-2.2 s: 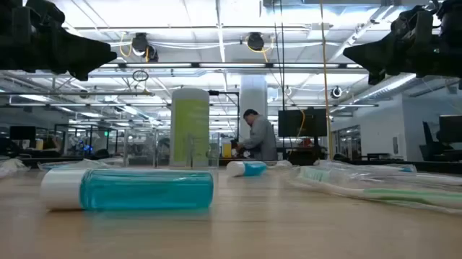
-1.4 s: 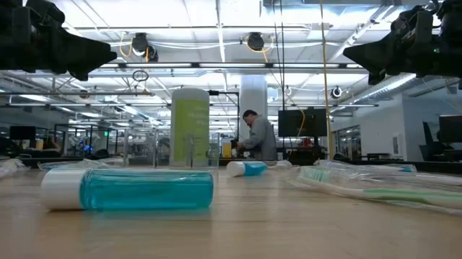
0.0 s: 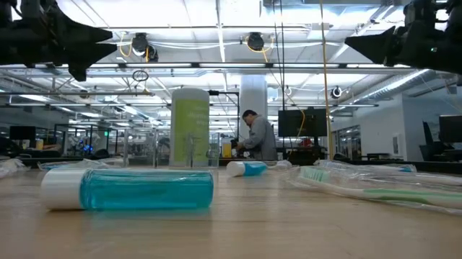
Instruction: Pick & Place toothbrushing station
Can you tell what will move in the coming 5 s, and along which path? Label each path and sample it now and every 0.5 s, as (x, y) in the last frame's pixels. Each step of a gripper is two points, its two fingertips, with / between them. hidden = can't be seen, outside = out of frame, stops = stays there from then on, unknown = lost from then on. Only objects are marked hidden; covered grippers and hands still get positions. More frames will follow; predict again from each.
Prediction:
robot's left gripper: (118, 46)/(113, 34) (109, 53)/(111, 44) (123, 65)/(129, 60) (126, 90)/(133, 87) (113, 111)/(122, 110) (105, 136)/(115, 137) (97, 149)/(107, 151) (102, 158)/(113, 160) (103, 161)/(113, 163) (100, 162)/(111, 164) (102, 163)/(108, 164)
robot's right gripper: (345, 55)/(345, 55) (350, 37)/(350, 38) (323, 36)/(323, 36) (292, 66)/(292, 67) (288, 81)/(289, 81) (287, 90)/(288, 93) stops

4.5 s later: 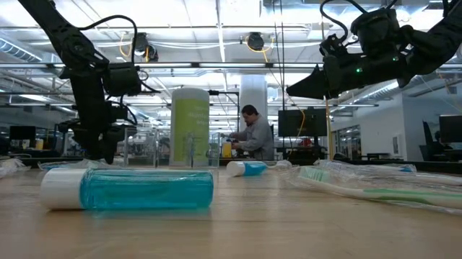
wrapped blue toothbrush: (79, 164) (82, 162) (84, 159) (92, 142) (114, 116) (129, 97) (142, 84) (152, 81) (156, 99) (155, 114) (146, 124)
robot's left gripper: (100, 162)/(111, 164) (102, 163)/(108, 164) (105, 163)/(105, 163) (117, 136)/(118, 136) (135, 103)/(136, 103) (145, 85)/(145, 85) (158, 64)/(159, 64) (166, 67)/(166, 67) (174, 86)/(174, 86) (167, 98)/(168, 98) (159, 107)/(161, 107)

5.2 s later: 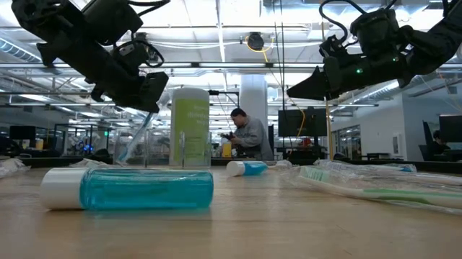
robot's left gripper: (157, 110)/(160, 110) (153, 113)/(162, 113) (152, 115)/(161, 115) (155, 97)/(163, 96) (177, 82)/(183, 75) (203, 79)/(207, 70) (233, 85)/(238, 78) (231, 120)/(244, 114) (224, 142)/(239, 139) (233, 151)/(250, 152) (228, 160)/(246, 160)
robot's right gripper: (287, 92)/(289, 94) (287, 92)/(289, 95) (288, 98)/(290, 100) (292, 107)/(293, 108) (291, 106)/(293, 108) (291, 105)/(293, 107) (286, 85)/(287, 87) (285, 80)/(287, 83) (285, 81)/(287, 84) (285, 84)/(287, 86) (286, 85)/(287, 87)

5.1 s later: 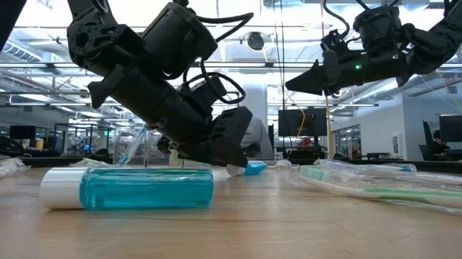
small blue mouthwash bottle: (246, 168) (244, 168) (245, 168) (246, 168) (246, 147) (216, 113) (188, 104) (158, 116) (146, 107) (150, 96) (154, 109)
robot's left gripper: (228, 162)/(246, 162) (224, 166)/(241, 168) (227, 171)/(244, 171) (230, 171)/(239, 171) (230, 147)/(237, 147) (199, 103)/(204, 101) (170, 96)/(173, 96) (136, 109)/(137, 111) (134, 94)/(132, 95) (136, 88)/(133, 87) (141, 101)/(137, 101)

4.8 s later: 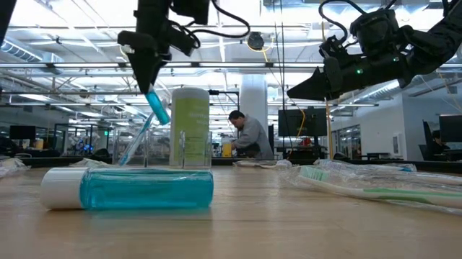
small blue mouthwash bottle: (155, 104) (153, 115) (156, 119) (162, 121) (163, 127) (163, 133) (159, 141) (156, 145) stops
robot's left gripper: (142, 94)/(139, 94) (142, 105)/(137, 106) (141, 105)/(135, 105) (152, 110)/(143, 111) (156, 112)/(146, 112) (160, 119)/(150, 120) (156, 127)/(145, 127) (153, 130)/(142, 130) (156, 129)/(141, 129) (161, 121)/(140, 122) (148, 98)/(129, 102)

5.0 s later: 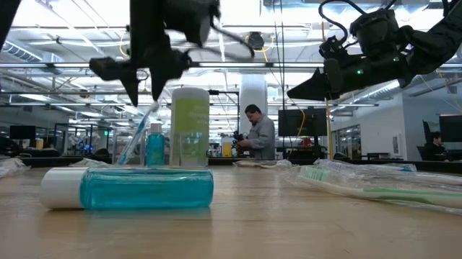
wrapped white and blue toothbrush: (365, 168) (365, 168) (365, 168) (365, 168) (365, 168) (365, 168) (365, 168) (355, 149) (339, 117) (321, 84) (301, 65)
robot's left gripper: (148, 98)/(129, 102) (129, 51)/(126, 52) (148, 48)/(150, 44) (151, 57)/(153, 53) (155, 57)/(157, 52) (156, 56)/(156, 53) (156, 56)/(156, 53) (156, 56)/(156, 53) (156, 56)/(156, 53) (160, 53)/(161, 50) (191, 47)/(196, 40)
robot's right gripper: (287, 94)/(289, 96) (287, 94)/(289, 96) (299, 118)/(306, 117) (328, 151)/(336, 149) (333, 168)/(341, 166) (337, 173)/(343, 173) (339, 173)/(339, 173) (327, 158)/(327, 158) (305, 109)/(305, 109) (292, 67)/(292, 68) (269, 42)/(269, 43)

